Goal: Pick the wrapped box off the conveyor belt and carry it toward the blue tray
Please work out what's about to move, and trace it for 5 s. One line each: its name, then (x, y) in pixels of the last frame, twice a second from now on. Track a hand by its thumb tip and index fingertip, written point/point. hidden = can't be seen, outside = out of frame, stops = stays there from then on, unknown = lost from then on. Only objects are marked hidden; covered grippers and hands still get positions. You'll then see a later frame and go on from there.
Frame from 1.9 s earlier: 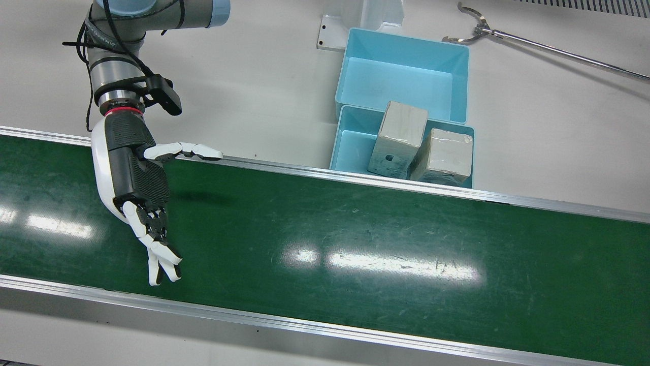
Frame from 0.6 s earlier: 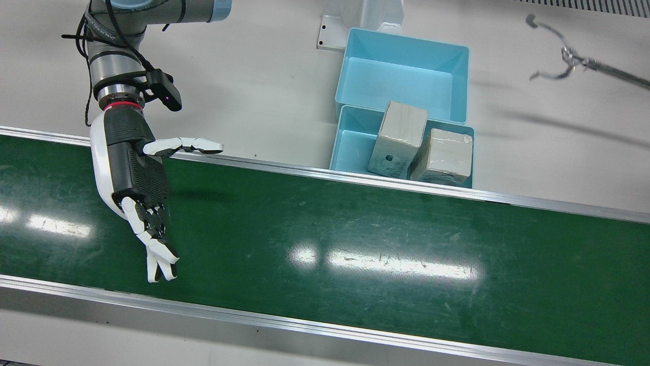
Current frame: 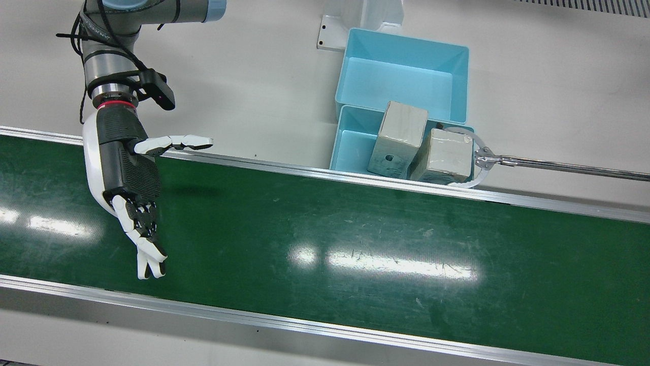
wrapped white box with dark spot: (398, 140) (398, 140) (431, 136) (472, 130) (514, 124) (593, 217) (642, 287) (633, 285) (620, 281) (606, 277) (590, 274)
wrapped off-white box: (443, 159) (593, 118) (628, 112) (633, 115) (639, 117) stops
metal reacher tool: (542, 165) hidden hidden hidden (595, 119) (616, 68) (609, 34) (554, 43) stops
five-fingered robot hand: (212, 142)/(166, 258) (211, 140)/(165, 259) (203, 138)/(155, 259) (193, 137)/(143, 259) (184, 136)/(131, 258) (185, 132)/(139, 252) (190, 129)/(149, 249) (197, 129)/(156, 250) stops

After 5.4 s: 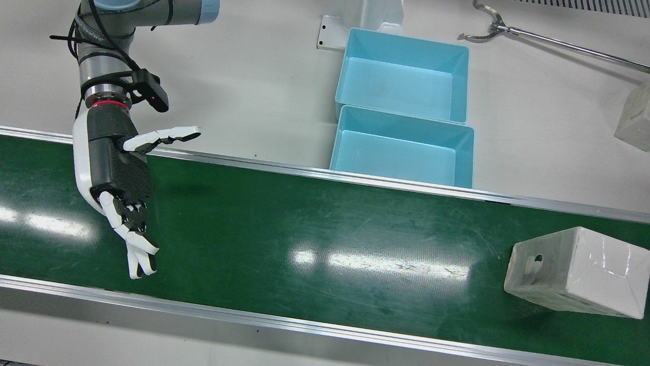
wrapped white box with dark spot: (577, 271) (551, 267) (524, 263) (499, 259) (473, 255) (447, 252) (421, 247) (395, 242) (367, 239) (339, 235) (311, 232)
five-fingered robot hand: (200, 130)/(157, 250) (203, 134)/(163, 251) (207, 138)/(168, 253) (204, 145)/(164, 258) (200, 151)/(159, 263) (201, 151)/(160, 263) (202, 151)/(162, 262) (204, 151)/(166, 261) (204, 153)/(165, 261) (203, 154)/(164, 261) (201, 158)/(160, 263)

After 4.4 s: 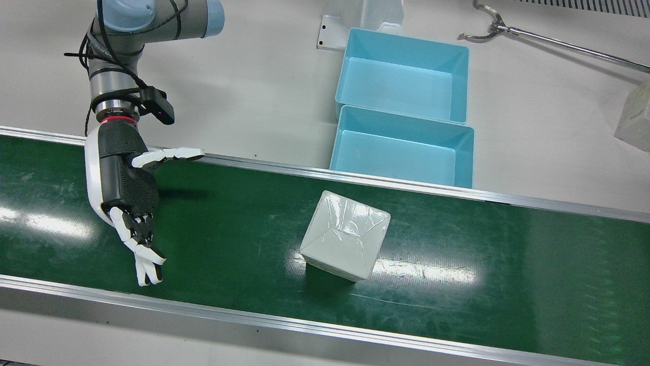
wrapped white box with dark spot: (345, 236) (316, 232) (287, 229) (262, 225) (237, 221) (211, 218) (185, 214) (164, 210) (163, 202) (243, 163) (345, 117)
five-fingered robot hand: (203, 154)/(165, 260) (202, 158)/(161, 262) (200, 162)/(157, 264) (201, 163)/(159, 264) (202, 163)/(161, 263) (201, 166)/(160, 265) (199, 168)/(159, 266) (197, 170)/(160, 264) (191, 169)/(172, 245) (262, 129)/(251, 207) (352, 80)/(346, 165)

